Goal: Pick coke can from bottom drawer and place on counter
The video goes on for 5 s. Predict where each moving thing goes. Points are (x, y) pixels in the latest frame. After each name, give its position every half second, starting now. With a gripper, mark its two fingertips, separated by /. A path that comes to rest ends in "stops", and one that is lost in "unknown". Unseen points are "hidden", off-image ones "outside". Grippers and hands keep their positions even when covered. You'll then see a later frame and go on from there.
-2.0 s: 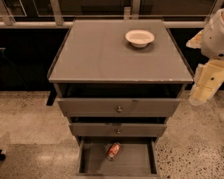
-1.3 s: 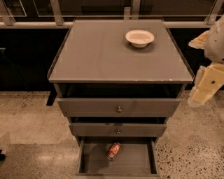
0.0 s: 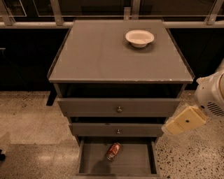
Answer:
yellow-fingered robot gripper: (165, 130)/(197, 81) (158, 143)/(196, 102) (142, 165)/(182, 135) (143, 172)/(184, 144) (141, 178)/(184, 155) (138, 178)/(177, 167) outside outside (129, 178)/(156, 175) (126, 178)/(151, 172) (123, 178)/(146, 169)

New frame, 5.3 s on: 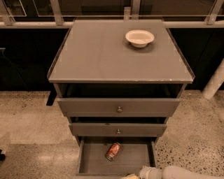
yellow-fingered robot gripper: (121, 178)/(143, 167) (115, 176)/(137, 162) (111, 171)/(130, 157) (110, 170)/(130, 156) (110, 169)/(129, 155) (111, 163)/(128, 150) (112, 159)/(128, 146) (111, 158)/(127, 146) (110, 157)/(125, 146) (109, 157)/(123, 146) (107, 157)/(121, 146)

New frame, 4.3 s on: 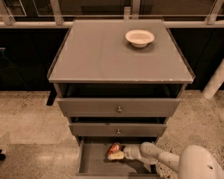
red coke can: (113, 151) (113, 151) (112, 151) (110, 152) (109, 153) (109, 153) (109, 153) (110, 152) (110, 152) stops
yellow-fingered robot gripper: (109, 157)/(124, 146) (107, 157)/(121, 146) (105, 157)/(119, 147) (103, 157)/(117, 147) (100, 158)/(114, 148) (99, 159)/(113, 149) (99, 160)/(113, 150) (99, 161)/(112, 151) (100, 160)/(112, 151) (101, 160)/(113, 151) (104, 158)/(114, 151)

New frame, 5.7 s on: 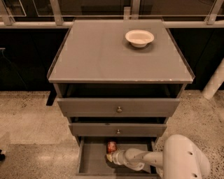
red coke can: (112, 150) (114, 149) (120, 145) (122, 147) (124, 148) (125, 148) (122, 144) (122, 135) (121, 132) (119, 131) (118, 128)
yellow-fingered robot gripper: (107, 156)/(115, 151) (110, 155)/(118, 149) (116, 152)/(125, 144) (119, 154)/(128, 146) (123, 156)/(131, 148) (124, 157)/(132, 148) (123, 153)/(129, 143) (122, 145)/(129, 133) (121, 142)/(128, 129) (120, 142)/(127, 127) (119, 141)/(125, 123)

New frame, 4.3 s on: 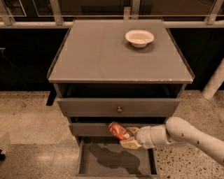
red coke can: (120, 132) (119, 129) (118, 126) (118, 122) (122, 114) (128, 96) (129, 89) (129, 85) (127, 72) (126, 63) (127, 59)
yellow-fingered robot gripper: (121, 142)/(127, 129) (119, 141)/(125, 125) (119, 139)/(125, 121) (119, 136)/(124, 116) (124, 129)/(129, 107) (129, 112)/(135, 89) (130, 105)/(137, 82) (130, 100)/(136, 77) (130, 87)/(134, 65) (129, 76)/(133, 57) (129, 71)/(133, 53)

